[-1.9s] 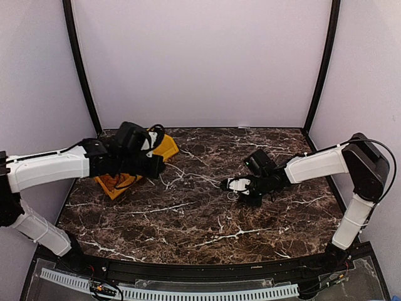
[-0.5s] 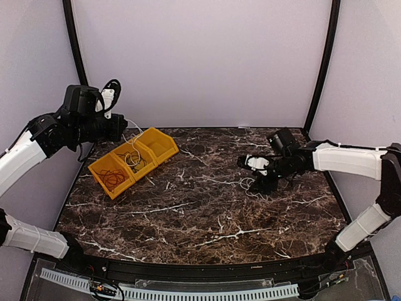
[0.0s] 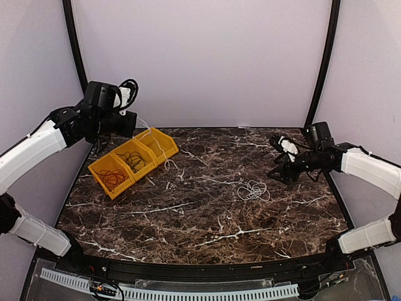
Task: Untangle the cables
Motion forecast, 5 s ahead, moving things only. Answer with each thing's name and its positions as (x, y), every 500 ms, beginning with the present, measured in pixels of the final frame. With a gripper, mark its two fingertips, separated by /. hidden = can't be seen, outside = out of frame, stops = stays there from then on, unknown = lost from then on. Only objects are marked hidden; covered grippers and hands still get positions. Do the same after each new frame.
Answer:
white cable: (158, 147) (155, 131) (146, 128) (152, 138) (156, 145) stops
white cable: (254, 191) (254, 191) (254, 191) (254, 191) (254, 191) (254, 191) (254, 191) (254, 191) (254, 191) (254, 191) (241, 193)
white cable: (254, 191) (254, 191) (254, 191) (254, 191) (254, 191) (254, 191) (254, 191) (254, 191) (254, 191) (254, 191) (243, 194)
robot's left gripper: (134, 121)/(134, 121) (138, 107)/(139, 107) (138, 108)/(138, 108) (143, 128)/(144, 128) (147, 140)/(148, 140) (144, 136)/(151, 135) (139, 121)/(149, 120) (198, 168)/(207, 172) (227, 185)/(236, 190) (239, 188)/(244, 191) (231, 194)/(232, 194)
robot's right gripper: (267, 175)/(275, 162) (268, 177)/(275, 164) (268, 177)/(275, 163) (268, 178)/(275, 164) (268, 179)/(275, 165) (268, 180)/(275, 167) (267, 182)/(274, 169) (263, 193)/(269, 180) (260, 197)/(266, 184) (261, 197)/(266, 185) (256, 192)/(262, 178)

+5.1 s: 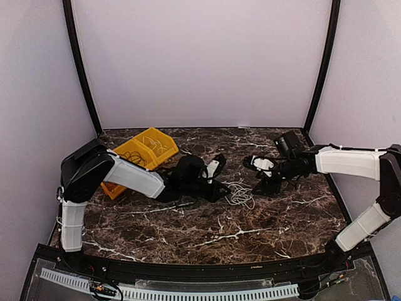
white cable: (239, 193) (224, 201) (190, 175) (144, 152) (152, 149) (152, 152) (166, 128) (159, 125) (154, 133) (156, 140) (156, 143)
white cable: (241, 195) (226, 202) (215, 191) stops
robot's left gripper: (229, 192)/(230, 192) (215, 198)/(216, 199) (171, 168)/(172, 168) (120, 117)/(120, 117) (127, 123)/(128, 123) (142, 120)/(143, 120) (151, 97)/(152, 97) (148, 88)/(148, 88) (143, 99)/(144, 99) (151, 126)/(152, 126) (152, 140)/(153, 140)
robot's right gripper: (252, 193)/(257, 177) (231, 200)/(232, 198) (222, 194)/(223, 192) (240, 189)/(242, 186) (257, 180)/(259, 175) (261, 162)/(268, 150) (267, 181)/(275, 167) (267, 180)/(275, 166) (267, 181)/(275, 167) stops

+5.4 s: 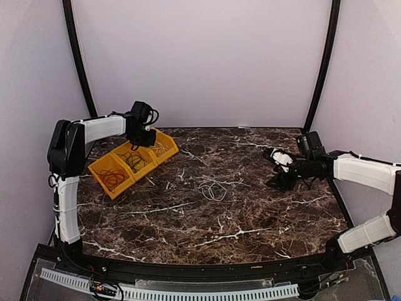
robot's left gripper: (149, 143)/(150, 143) (145, 136)/(145, 136) (148, 136)/(149, 136) (146, 140)/(154, 140) (137, 126)/(147, 127) (151, 142)/(161, 144) (182, 175)/(190, 179) (180, 193)/(189, 196) (178, 192)/(186, 195) (191, 193)/(198, 195) (202, 190)/(207, 191)
robot's right gripper: (267, 184)/(275, 170) (267, 185)/(274, 171) (267, 185)/(275, 171) (267, 185)/(275, 170) (267, 186)/(275, 172) (267, 186)/(275, 172) (263, 189)/(269, 177) (227, 186)/(231, 177) (219, 191)/(222, 182) (218, 186)/(218, 184) (217, 186)/(218, 185)

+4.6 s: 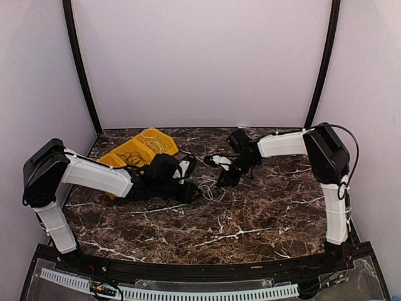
white cable: (212, 190) (212, 190) (216, 187) (236, 174) (238, 165) (230, 177) (228, 172) (225, 146) (227, 159) (213, 169) (192, 140)
robot's left gripper: (195, 193)/(202, 194) (202, 190)/(207, 190) (199, 191)/(199, 191) (169, 188)/(173, 188) (199, 184)/(208, 188) (217, 172)/(228, 176) (219, 178)/(223, 179) (216, 185)/(216, 185) (216, 182)/(217, 182) (220, 171)/(220, 171) (191, 141)/(192, 141)
robot's right gripper: (218, 186)/(218, 185) (217, 186)/(217, 185) (219, 184)/(219, 184) (251, 149)/(251, 149) (242, 133)/(242, 133) (230, 143)/(230, 143) (228, 136)/(228, 135) (252, 86)/(252, 86) (248, 126)/(248, 125) (241, 152)/(246, 146) (268, 161)/(274, 153)

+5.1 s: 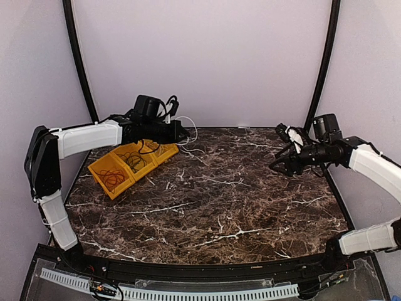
white cable: (189, 136) (163, 128) (156, 131) (151, 127) (147, 124) (146, 123) (157, 129) (168, 141) (179, 179) (208, 164) (210, 174)
robot's left gripper: (188, 135)/(188, 135) (162, 120)/(163, 120) (155, 132)/(160, 130) (150, 135)/(159, 133) (134, 133)/(140, 126) (145, 113)/(151, 111) (172, 143)/(175, 144) (186, 165)/(189, 169) (205, 176)/(207, 182) (206, 168)/(209, 173) (206, 168)/(210, 173)
robot's right gripper: (270, 166)/(276, 156) (278, 168)/(285, 157) (277, 170)/(285, 158) (277, 170)/(284, 159) (277, 171)/(284, 159) (276, 170)/(283, 158) (248, 154)/(251, 142) (245, 158)/(247, 146) (235, 162)/(233, 146) (224, 162)/(221, 148) (220, 162)/(214, 151)

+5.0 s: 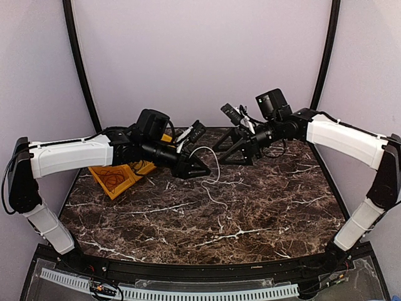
white cable: (211, 174) (203, 172) (208, 170) (209, 170) (207, 171) (197, 157) (164, 130) (158, 137) (157, 143) stops
robot's left gripper: (206, 168)/(210, 173) (205, 167)/(210, 172) (186, 157)/(193, 166) (194, 153)/(200, 161) (206, 162)/(208, 165) (200, 136)/(201, 136) (165, 117)/(166, 117) (156, 127)/(156, 127) (158, 137)/(158, 137) (168, 132)/(169, 133) (162, 139)/(163, 139)
robot's right gripper: (220, 162)/(214, 151) (210, 155)/(210, 155) (224, 148)/(225, 148) (214, 159)/(214, 159) (213, 159)/(213, 159) (245, 156)/(246, 149) (272, 186)/(277, 174) (272, 181)/(278, 170) stops

